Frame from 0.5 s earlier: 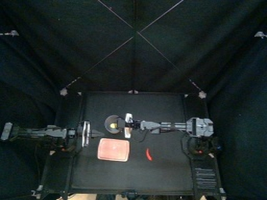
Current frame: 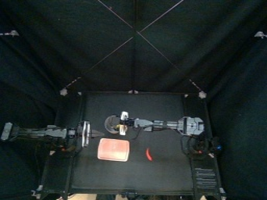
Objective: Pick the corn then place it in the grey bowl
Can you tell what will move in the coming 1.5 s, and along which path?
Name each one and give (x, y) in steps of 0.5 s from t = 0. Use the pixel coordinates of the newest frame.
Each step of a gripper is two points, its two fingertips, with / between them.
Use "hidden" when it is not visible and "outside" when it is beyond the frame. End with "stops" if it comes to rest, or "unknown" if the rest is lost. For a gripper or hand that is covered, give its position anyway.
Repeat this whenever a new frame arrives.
right gripper: (112, 122)/(112, 129) (122, 116)/(121, 128) (138, 120)/(138, 131) (152, 127)/(152, 138)

